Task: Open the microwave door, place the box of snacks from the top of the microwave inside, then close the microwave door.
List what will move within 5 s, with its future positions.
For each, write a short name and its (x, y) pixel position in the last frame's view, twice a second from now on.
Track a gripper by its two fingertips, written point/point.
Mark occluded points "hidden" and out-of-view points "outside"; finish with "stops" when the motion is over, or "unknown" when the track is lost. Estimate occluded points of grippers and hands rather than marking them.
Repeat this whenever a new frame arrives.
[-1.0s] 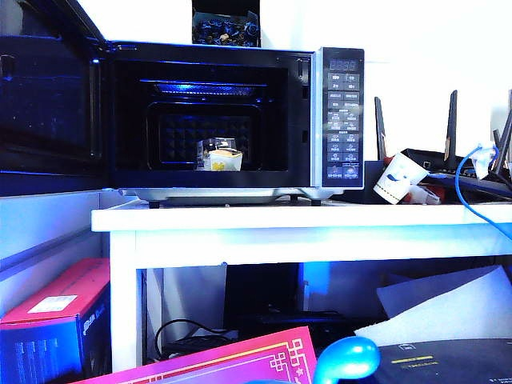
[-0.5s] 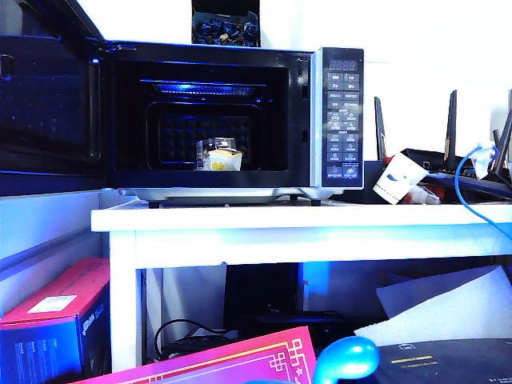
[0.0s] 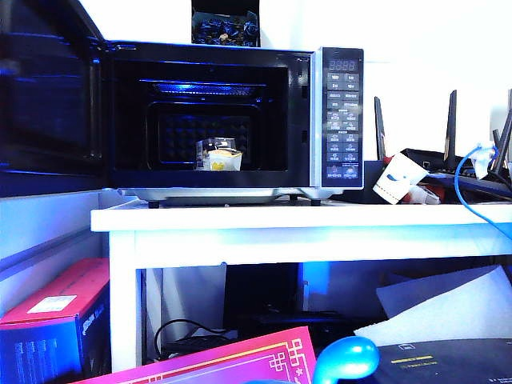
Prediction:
black microwave door: (40, 91) (137, 96) (182, 98) (203, 107) (206, 108) (206, 111) stops
robot's left gripper: (36, 5)/(36, 5) (95, 3)/(95, 3) (168, 22)/(168, 22) (210, 40)/(210, 40) (255, 40)/(255, 40) (264, 49)/(264, 49) (247, 70)/(247, 70) outside outside outside outside

